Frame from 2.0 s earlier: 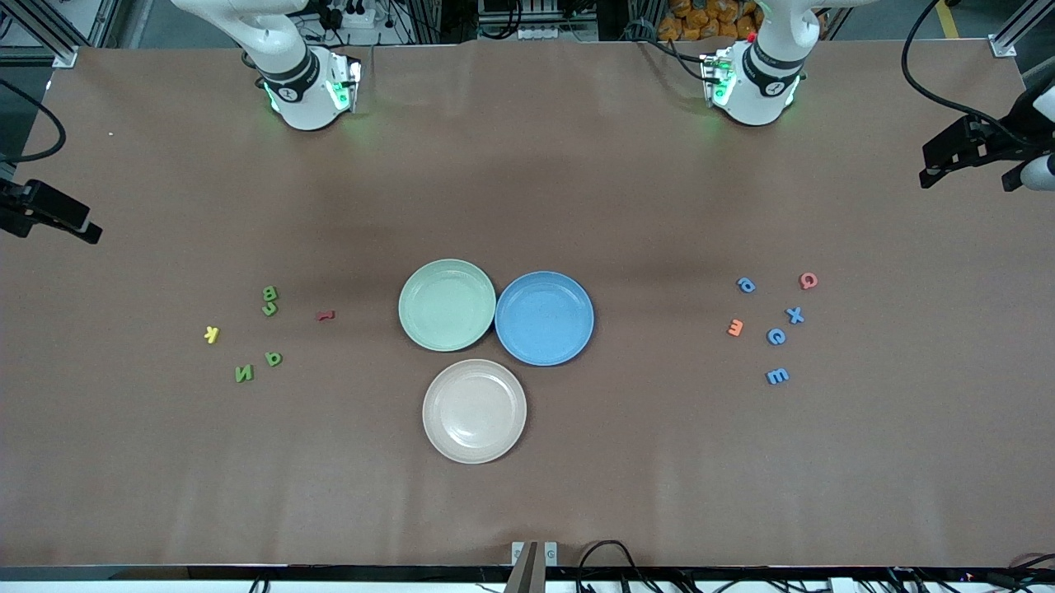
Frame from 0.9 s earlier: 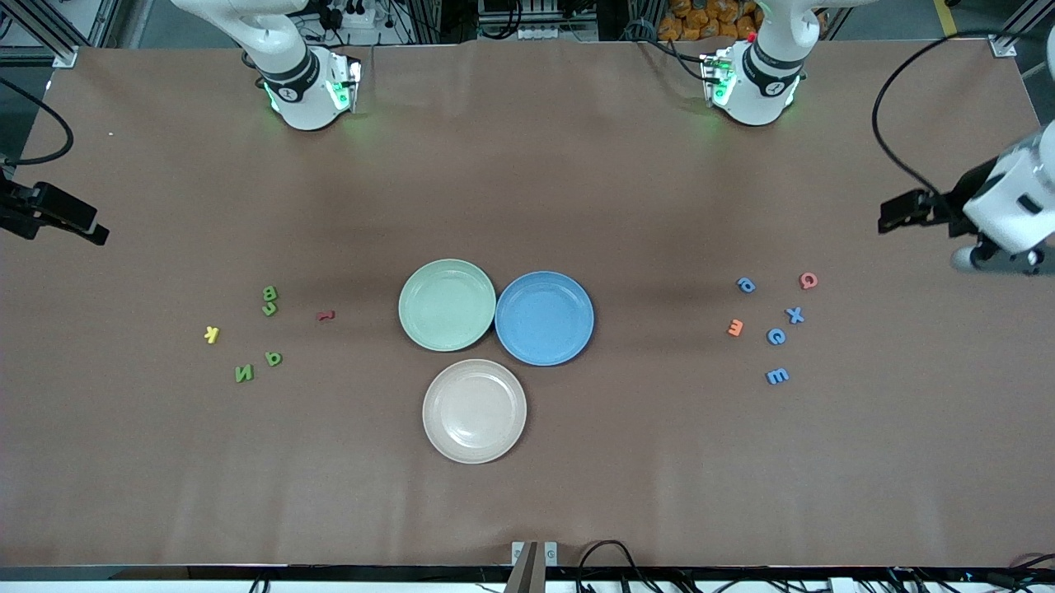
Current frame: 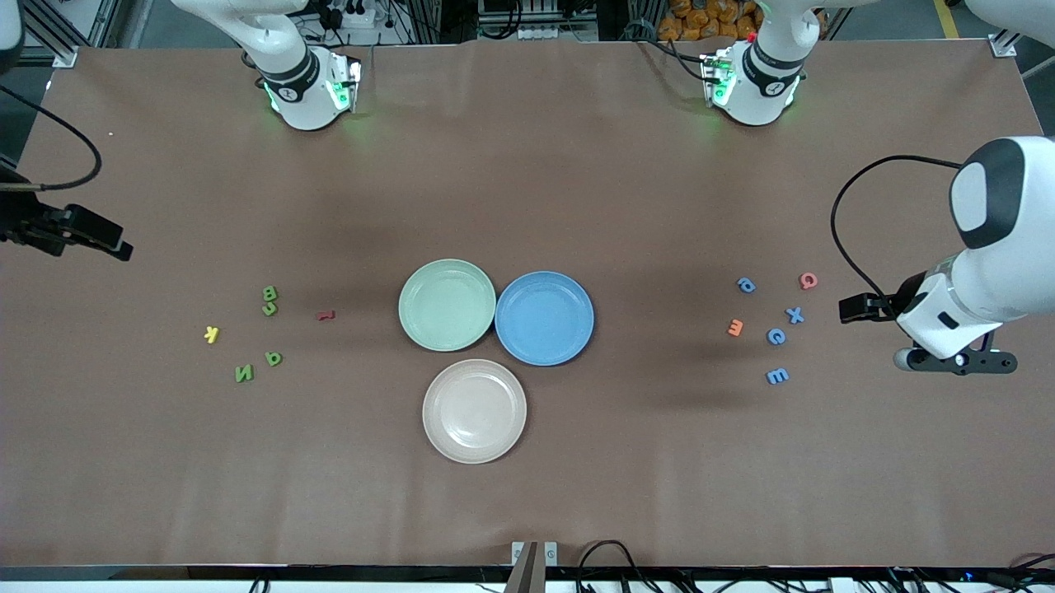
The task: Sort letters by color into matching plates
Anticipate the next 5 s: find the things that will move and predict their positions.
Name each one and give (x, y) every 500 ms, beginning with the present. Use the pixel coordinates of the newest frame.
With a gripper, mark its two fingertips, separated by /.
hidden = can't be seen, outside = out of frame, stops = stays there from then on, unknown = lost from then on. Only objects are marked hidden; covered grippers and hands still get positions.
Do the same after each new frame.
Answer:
robot's left gripper: (845, 319)/(903, 320) (833, 327)/(889, 329) (812, 327)/(864, 327) (809, 328)/(856, 325) (793, 325)/(836, 321) (778, 324)/(819, 321) (778, 325)/(820, 322) (788, 327)/(829, 323) (786, 328)/(825, 318) stops
robot's right gripper: (67, 251)/(129, 255) (113, 281)/(168, 289) (157, 302)/(205, 313) (197, 313)/(238, 327) (215, 330)/(254, 345) (231, 344)/(267, 359) (238, 351)/(274, 365) (247, 351)/(282, 365) (254, 353)/(287, 366) stops

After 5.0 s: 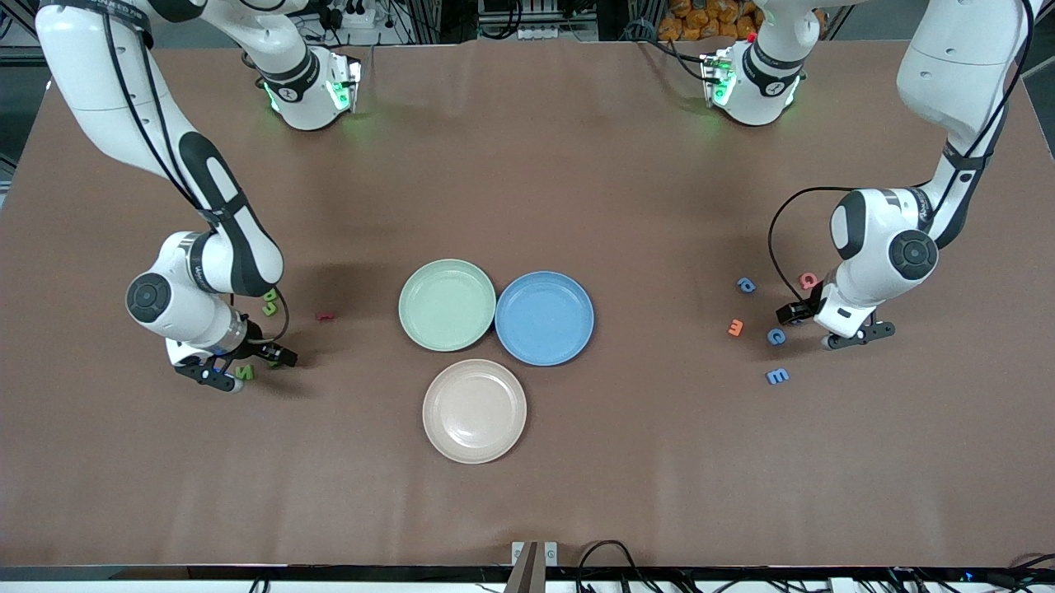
green letter P: (274, 357) (274, 357) (274, 357) (274, 357) (274, 357) (274, 357) (281, 356) (315, 349) (349, 341) (388, 330) (431, 314)
robot's left gripper: (785, 322)/(819, 313) (789, 320)/(800, 316) (788, 323)/(800, 319) (753, 325)/(765, 321) (704, 327)/(716, 322) (673, 334)/(685, 328) (637, 324)/(648, 318) (600, 314)/(612, 309) (571, 310)/(583, 305) (566, 313)/(583, 307) (569, 327)/(608, 311)
robot's right gripper: (261, 350)/(292, 362) (263, 347)/(291, 357) (266, 348)/(286, 355) (265, 350)/(285, 357) (265, 351)/(284, 358) (266, 354)/(281, 359) (265, 355)/(280, 360) (275, 351)/(291, 357) (325, 344)/(340, 351) (381, 326)/(395, 334) (428, 302)/(443, 310)

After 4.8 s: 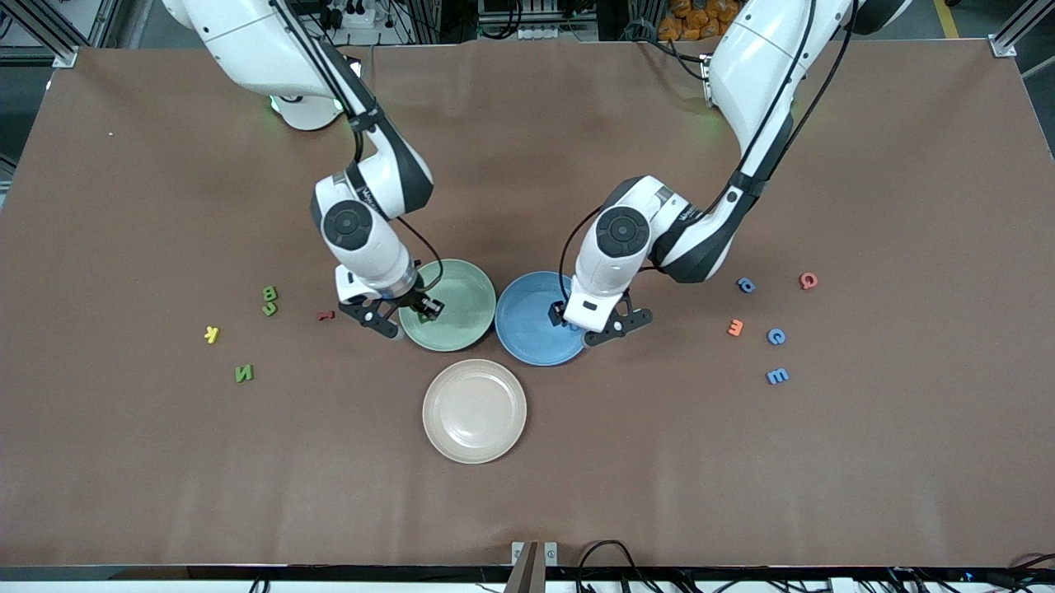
robot's left gripper: (563, 321)/(598, 307) (604, 345)/(644, 328) (654, 356)/(694, 340) (713, 358)/(755, 346) (731, 347)/(773, 338) (751, 342)/(792, 334) (763, 339)/(804, 331) (760, 339)/(800, 331) stops
robot's right gripper: (416, 309)/(431, 317) (422, 295)/(451, 309) (367, 318)/(409, 323) (294, 345)/(337, 345) (221, 355)/(265, 351) (188, 358)/(233, 352) (196, 370)/(240, 365) (204, 379)/(247, 373) (211, 381)/(253, 374) (216, 379)/(258, 373) (228, 377)/(253, 373)

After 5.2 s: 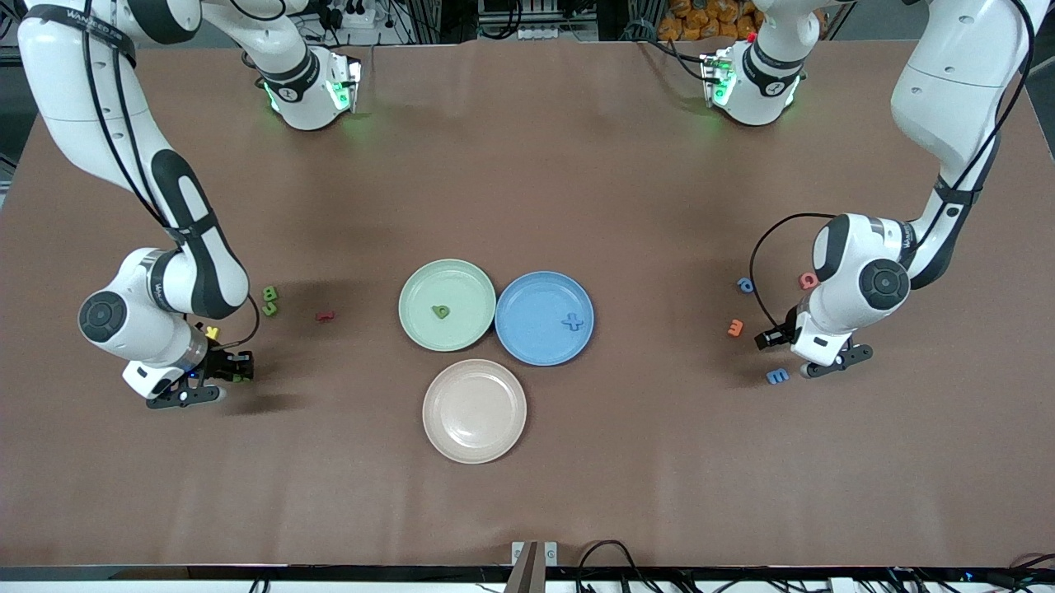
green letter N: (244, 374) hidden hidden hidden hidden hidden hidden (452, 316) stops
robot's left gripper: (767, 344)/(787, 337) (770, 345)/(786, 338) (771, 351)/(785, 346) (739, 356)/(753, 349) (684, 349)/(698, 342) (639, 337)/(652, 330) (604, 339)/(617, 331) (570, 327)/(583, 320) (540, 314)/(554, 307) (540, 317)/(577, 299) (607, 336)/(645, 315)
robot's right gripper: (232, 377)/(249, 374) (233, 376)/(248, 374) (249, 371)/(263, 371) (301, 358)/(316, 360) (374, 331)/(389, 334) (427, 307)/(442, 310) (416, 306)/(448, 306) (382, 320)/(426, 312) (324, 340)/(367, 322) (277, 336)/(317, 311) (249, 332)/(287, 305)

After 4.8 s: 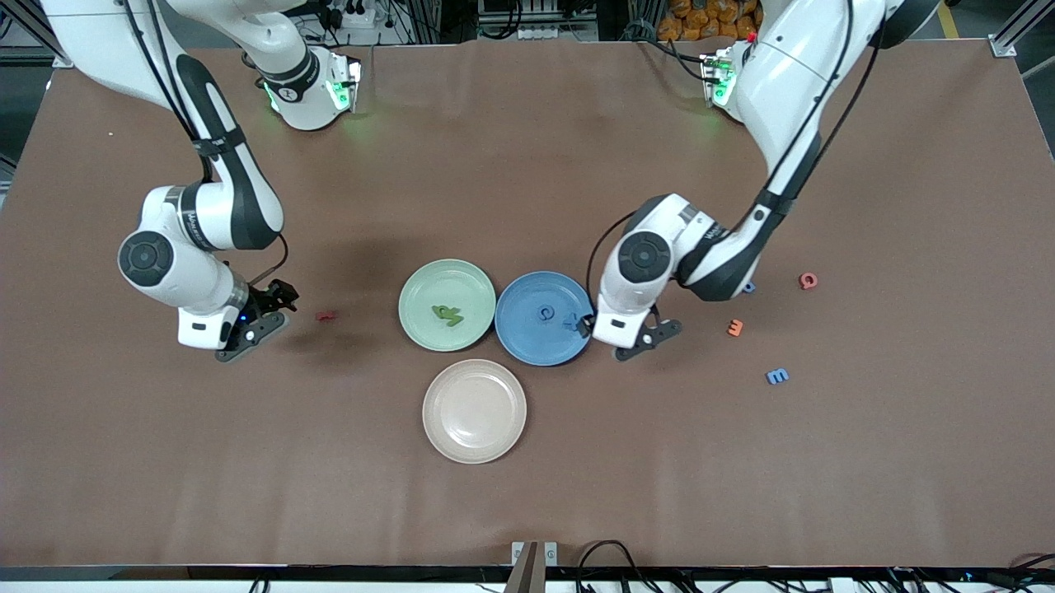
robot's left gripper: (589, 330)/(628, 311) (642, 335)/(678, 311) (686, 329)/(719, 302) (712, 323)/(742, 295) (731, 318)/(758, 289) (732, 313)/(756, 283) (733, 306)/(757, 277) (738, 304)/(761, 274) (734, 304)/(756, 275) (730, 305)/(752, 276) (732, 303)/(748, 283)
robot's right gripper: (253, 335)/(292, 309) (246, 326)/(283, 300) (234, 322)/(270, 295) (236, 327)/(272, 301) (240, 330)/(275, 304) (245, 330)/(276, 307) (252, 327)/(273, 311) (257, 325)/(271, 315) (258, 325)/(268, 317) (262, 327)/(273, 320) (288, 327)/(300, 322)

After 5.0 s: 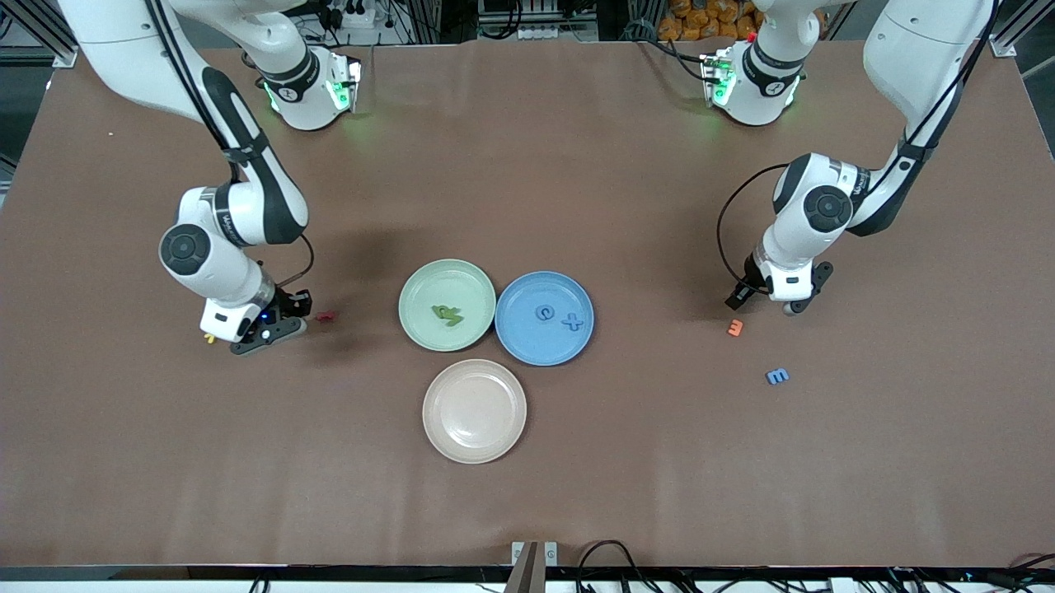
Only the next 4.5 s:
small rounded blue letter: (745, 285) hidden hidden hidden hidden hidden hidden hidden hidden (536, 348)
robot's left gripper: (733, 303)/(747, 284) (736, 299)/(744, 289) (730, 310)/(736, 302) (704, 326)/(712, 318) (658, 334)/(666, 326) (622, 351)/(631, 343) (574, 335)/(583, 327) (536, 310)/(546, 304) (521, 315)/(552, 297) (569, 344)/(602, 320)
robot's right gripper: (289, 327)/(301, 322) (338, 322)/(350, 318) (396, 306)/(408, 304) (422, 294)/(437, 292) (400, 296)/(442, 286) (364, 318)/(403, 298) (319, 319)/(358, 298) (280, 314)/(320, 297) (249, 308)/(289, 289) (236, 303)/(275, 283)

